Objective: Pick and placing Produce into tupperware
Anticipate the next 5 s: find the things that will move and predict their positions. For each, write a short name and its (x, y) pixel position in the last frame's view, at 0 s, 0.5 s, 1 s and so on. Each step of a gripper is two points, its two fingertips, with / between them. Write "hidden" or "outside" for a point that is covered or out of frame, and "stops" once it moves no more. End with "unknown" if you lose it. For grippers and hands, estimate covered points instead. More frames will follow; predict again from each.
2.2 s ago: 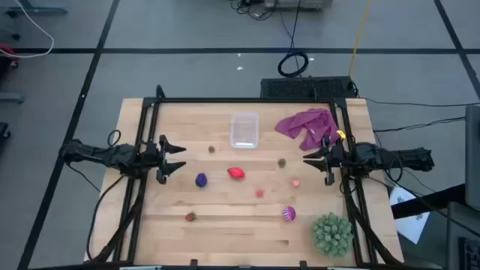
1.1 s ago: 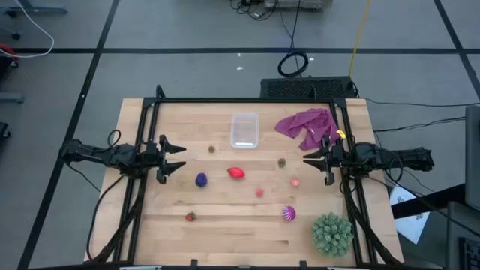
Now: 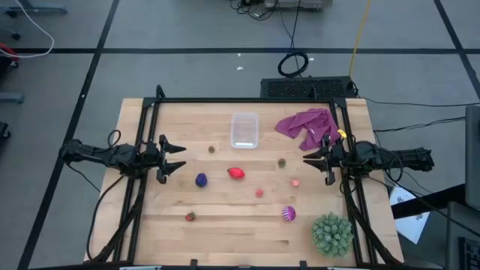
robot's left gripper: (187, 150)/(186, 163) (187, 150)/(186, 163) (186, 150)/(186, 162) (178, 141)/(176, 154) (175, 130)/(177, 143) (173, 134)/(179, 145) (179, 145)/(187, 156) (190, 169)/(197, 182) (189, 174)/(201, 181) (199, 170)/(212, 176) (193, 178)/(207, 181)
robot's right gripper: (303, 160)/(303, 158) (304, 159)/(304, 156) (304, 159)/(304, 156) (321, 151)/(320, 147) (301, 138)/(301, 134) (305, 120)/(306, 116) (307, 125)/(307, 121) (304, 127)/(305, 123) (304, 125)/(304, 122) (304, 127)/(305, 123) (306, 128)/(307, 125)

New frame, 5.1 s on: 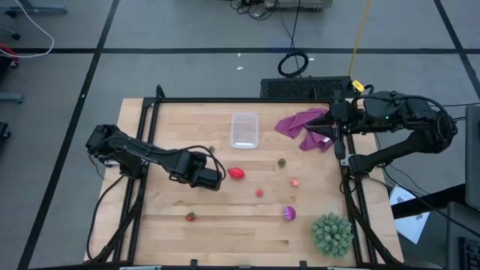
robot's left gripper: (195, 179)/(209, 182) (194, 181)/(211, 184) (196, 182)/(212, 183) (194, 182)/(211, 183) (204, 181)/(221, 181) (211, 176)/(227, 174) (210, 174)/(226, 173) (211, 175)/(226, 173) (207, 173)/(223, 172) (210, 172)/(220, 172) (212, 172)/(223, 171)
robot's right gripper: (306, 128)/(307, 125) (307, 128)/(307, 125) (307, 128)/(307, 125) (306, 128)/(307, 125) (306, 129)/(306, 125) (308, 131)/(308, 127) (309, 132)/(309, 128) (303, 134)/(303, 131) (298, 137)/(298, 133) stops

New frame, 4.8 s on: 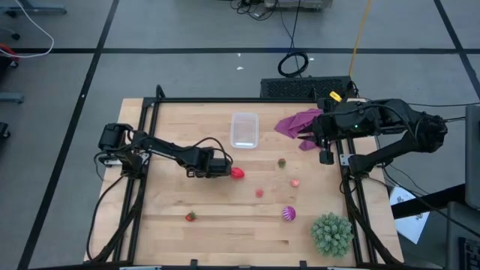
blue toy berry: hidden hidden (241, 121) (243, 113) (244, 120) (246, 127) (247, 130) (248, 132) stops
robot's left gripper: (210, 172)/(220, 172) (226, 159)/(236, 159) (235, 120)/(245, 121) (241, 116)/(250, 118) (240, 127)/(249, 130) (241, 133)/(250, 137) (241, 133)/(250, 136) (242, 136)/(250, 140) (245, 135)/(253, 140) stops
robot's right gripper: (298, 137)/(298, 133) (294, 135)/(294, 131) (292, 132)/(292, 128) (289, 119)/(289, 115) stops

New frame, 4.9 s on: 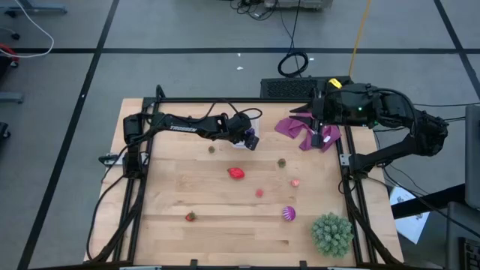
robot's left gripper: (246, 134)/(254, 139) (244, 129)/(253, 135) (245, 130)/(253, 136) (242, 135)/(250, 140) (242, 135)/(250, 140) (242, 135)/(250, 140) (242, 134)/(251, 138) (245, 130)/(255, 136) (233, 126)/(243, 134) (209, 149)/(221, 157) (207, 144)/(218, 152)

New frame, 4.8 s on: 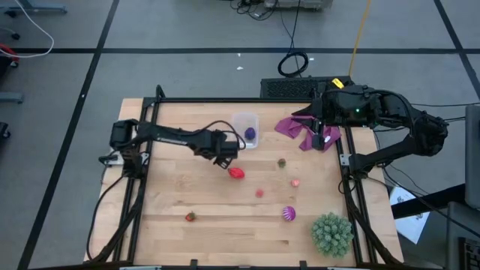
robot's left gripper: (207, 147)/(218, 155) (208, 144)/(219, 151) (208, 146)/(219, 153) (210, 146)/(217, 151) (211, 148)/(216, 151) (211, 150)/(214, 152) (214, 148)/(217, 150) (222, 141)/(226, 144) (241, 131)/(244, 134) (242, 134)/(245, 137) (241, 137)/(244, 139)

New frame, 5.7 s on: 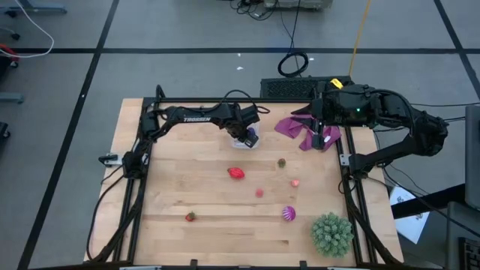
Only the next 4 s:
robot's left gripper: (241, 135)/(244, 138) (240, 137)/(244, 139) (240, 137)/(244, 140) (241, 138)/(244, 141) (239, 137)/(246, 142) (238, 125)/(244, 130) (217, 125)/(224, 130) (193, 171)/(201, 176) (185, 210)/(193, 214)
robot's right gripper: (291, 118)/(291, 114) (291, 118)/(291, 114) (292, 119)/(292, 115) (292, 119)/(292, 115) (292, 119)/(292, 115) (293, 120)/(293, 116) (300, 127)/(300, 123) (288, 134)/(288, 130) (282, 141)/(282, 138)

